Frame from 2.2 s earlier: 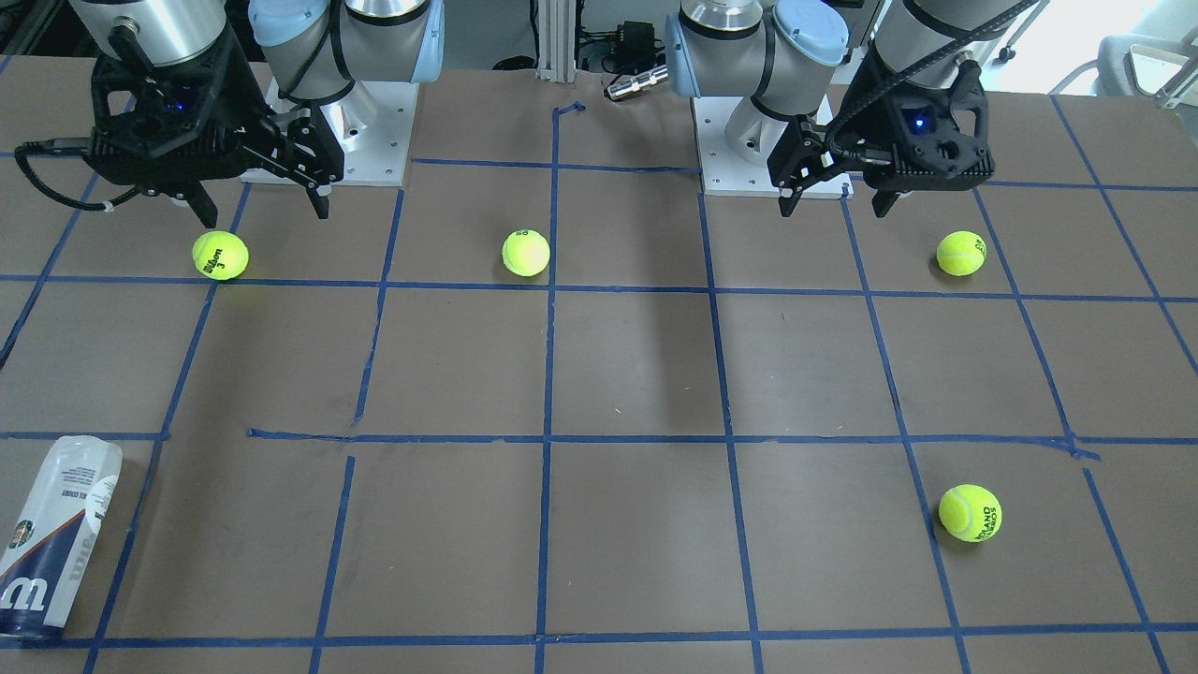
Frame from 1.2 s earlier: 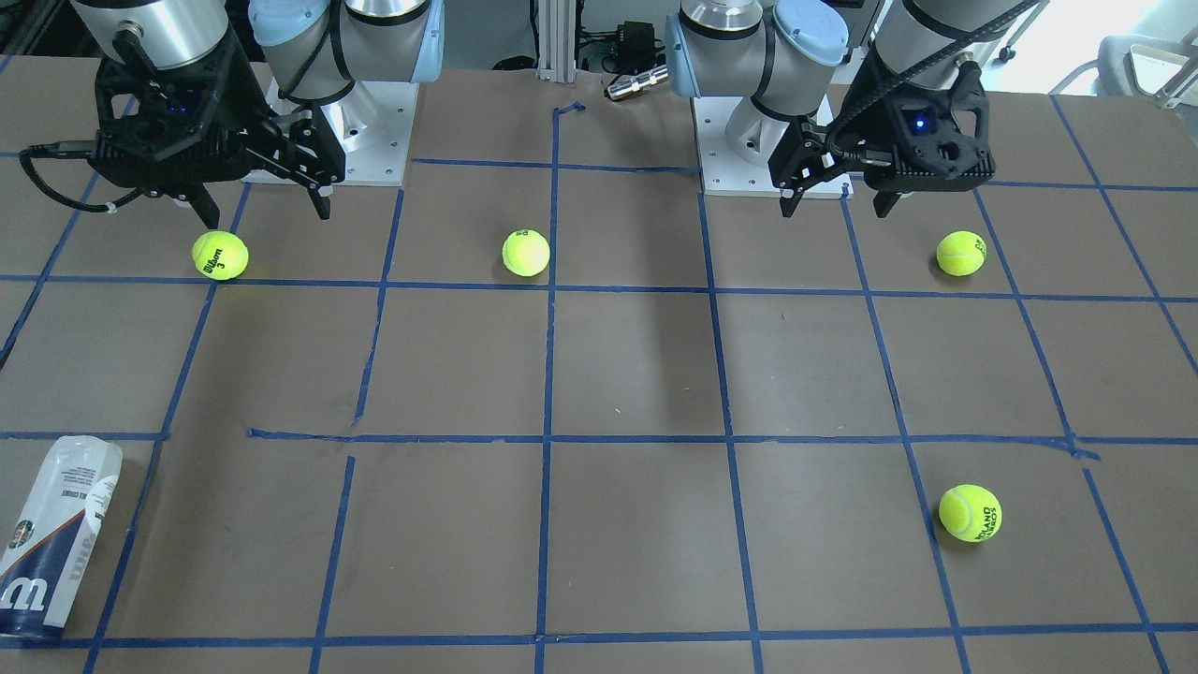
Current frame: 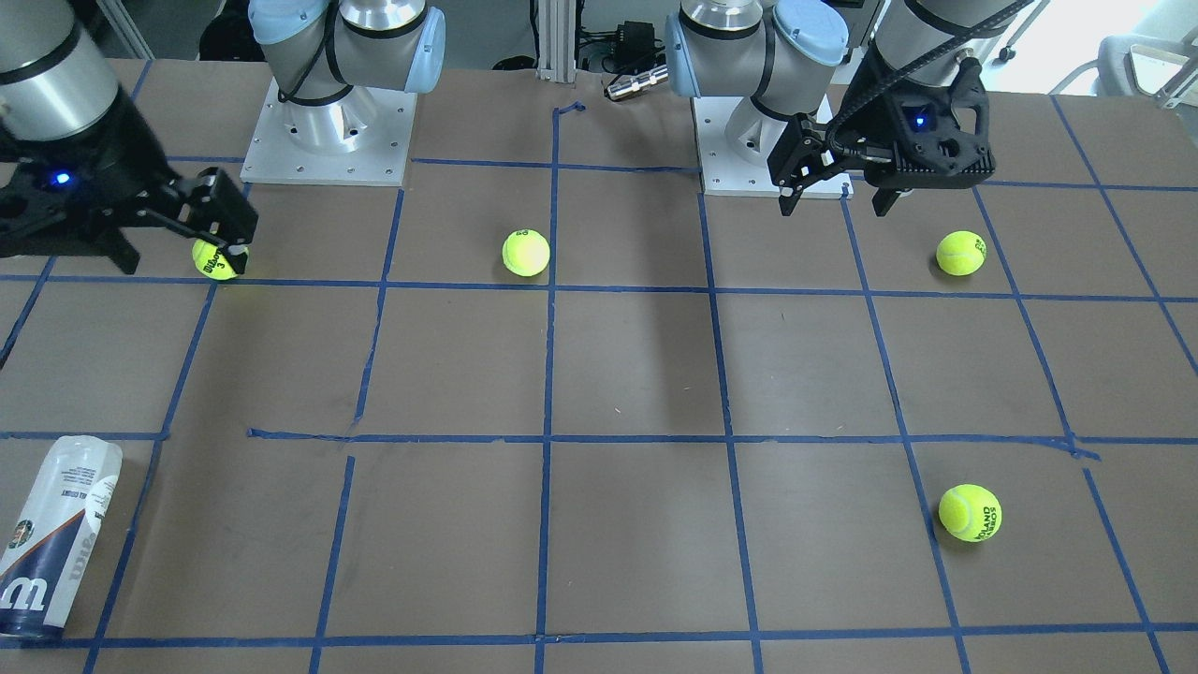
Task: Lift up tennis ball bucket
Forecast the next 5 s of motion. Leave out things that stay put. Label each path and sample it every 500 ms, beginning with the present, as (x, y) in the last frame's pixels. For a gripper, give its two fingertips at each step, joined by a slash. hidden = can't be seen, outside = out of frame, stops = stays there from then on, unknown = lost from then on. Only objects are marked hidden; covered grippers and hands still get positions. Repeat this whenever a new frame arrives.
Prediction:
white and blue tennis ball can: (56, 535) (56, 535) (60, 535) (70, 534) (75, 534) (77, 535) (78, 538) (96, 538) (266, 509) (436, 480) (557, 459)
robot's right gripper: (238, 269)/(136, 268) (93, 434)/outside (60, 530)/outside (98, 550)/(16, 546) (116, 546)/(37, 543) (123, 542)/(48, 540) (113, 543)/(55, 542) (125, 547)/(80, 551) (351, 524)/(307, 543) (499, 471)/(473, 506) (578, 447)/(573, 484)

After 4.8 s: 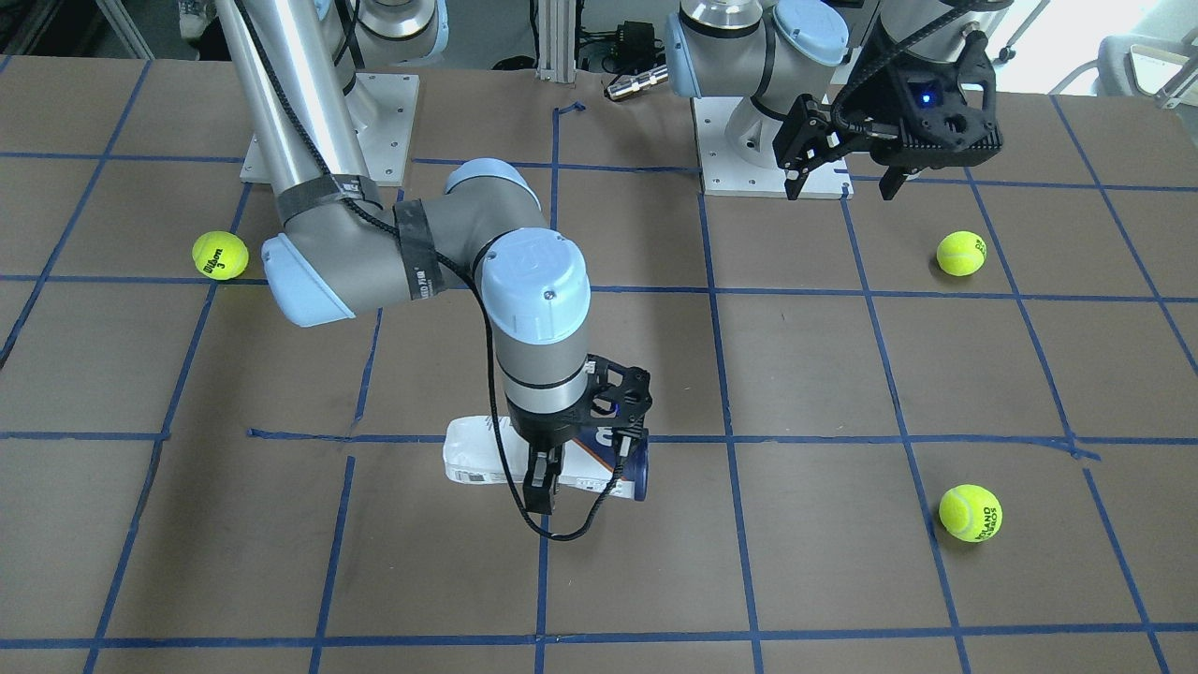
white and blue tennis ball can: (547, 461) (578, 457) (607, 453) stops
robot's left gripper: (879, 194)/(792, 195) (878, 195)/(792, 195) (878, 196)/(792, 196) (878, 196)/(792, 196) (877, 201)/(791, 201) (880, 212)/(795, 212) (834, 278)/(756, 273) (773, 353)/(705, 343) (759, 396)/(696, 382) (740, 430)/(681, 412) (725, 449)/(669, 431)
robot's right gripper: (553, 453)/(544, 490) (603, 439)/(604, 476) (611, 439)/(612, 480) (613, 429)/(610, 492) (583, 427)/(559, 495) (451, 395)/(390, 464) (384, 314)/(291, 368) (353, 280)/(247, 320) (340, 280)/(232, 317) (330, 282)/(222, 318) (329, 281)/(221, 318)

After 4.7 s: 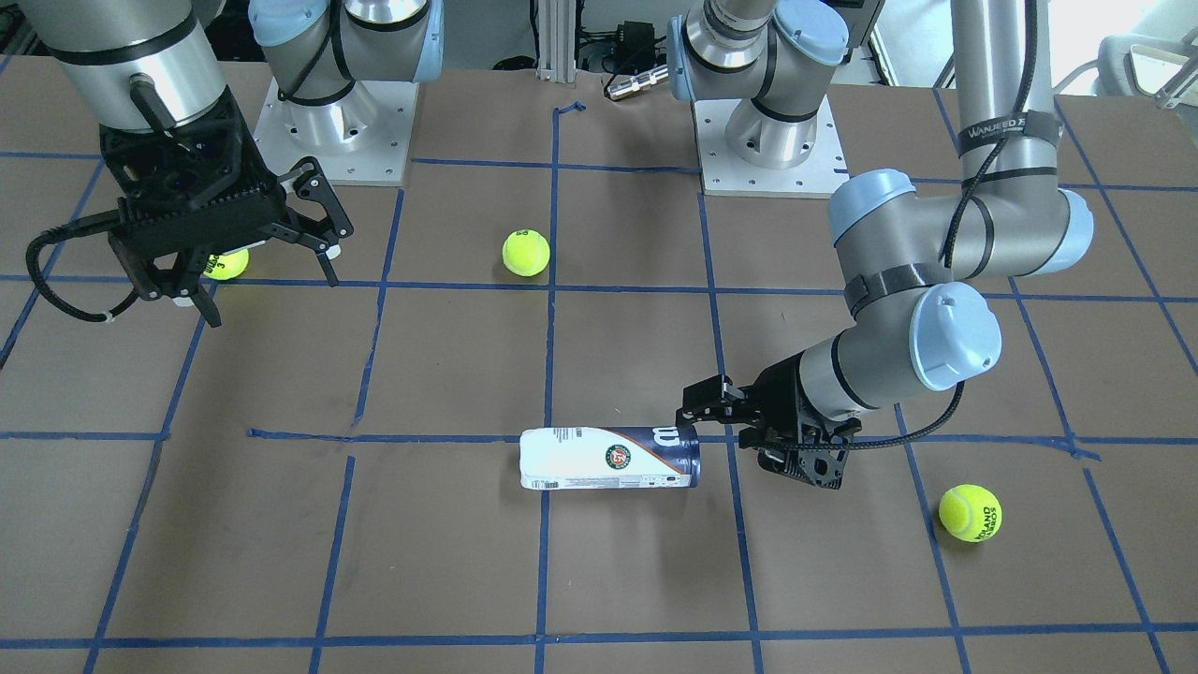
white and blue tennis ball can: (610, 457) (610, 457) (610, 457) (610, 457) (611, 458) (615, 467) (650, 475) (696, 488) (711, 511) (721, 529) (712, 525)
robot's left gripper: (736, 439)/(678, 420) (718, 454)/(663, 436) (705, 466)/(653, 448) (695, 467)/(645, 451) (679, 464)/(640, 454) (668, 467)/(655, 465) (696, 480)/(687, 481) (714, 475)/(714, 475) (728, 495)/(728, 495) (689, 509)/(689, 509) (673, 502)/(673, 502)

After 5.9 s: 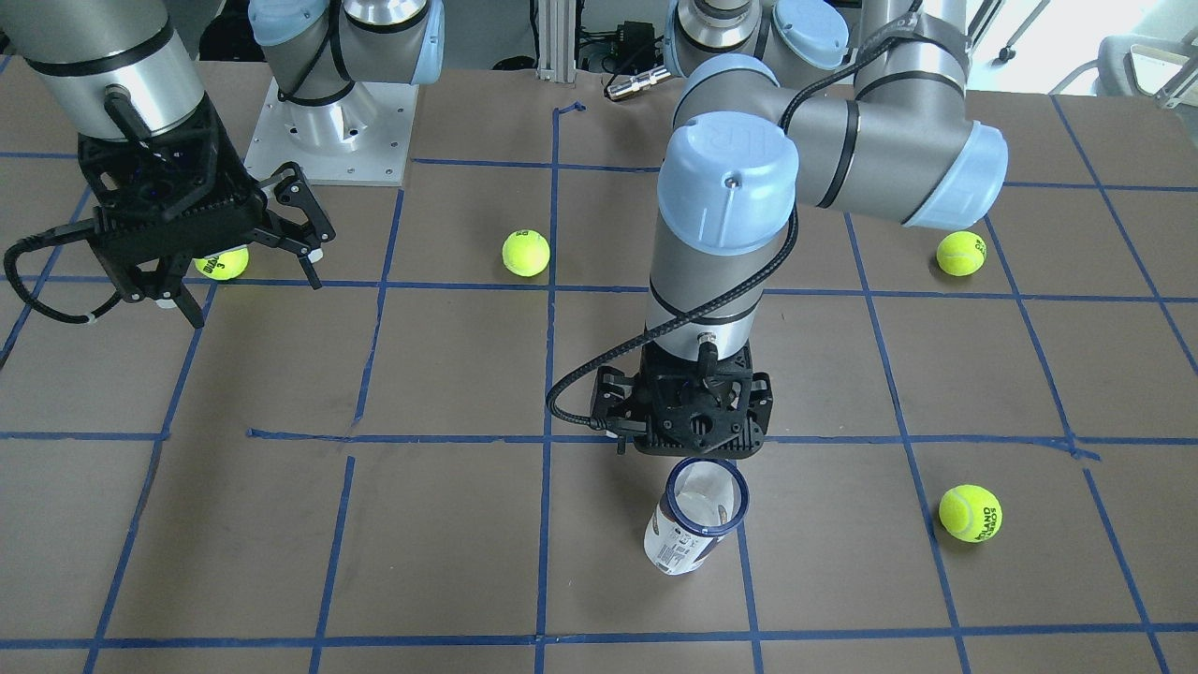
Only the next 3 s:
robot's left gripper: (715, 455)/(624, 452) (779, 371)/(681, 369) (894, 302)/(796, 293) (901, 257)/(809, 248) (887, 246)/(799, 241) stops
robot's right gripper: (313, 283)/(205, 318) (313, 283)/(205, 318) (313, 283)/(205, 318) (312, 283)/(205, 318) (312, 282)/(204, 316) (313, 252)/(206, 266) (306, 208)/(203, 206)

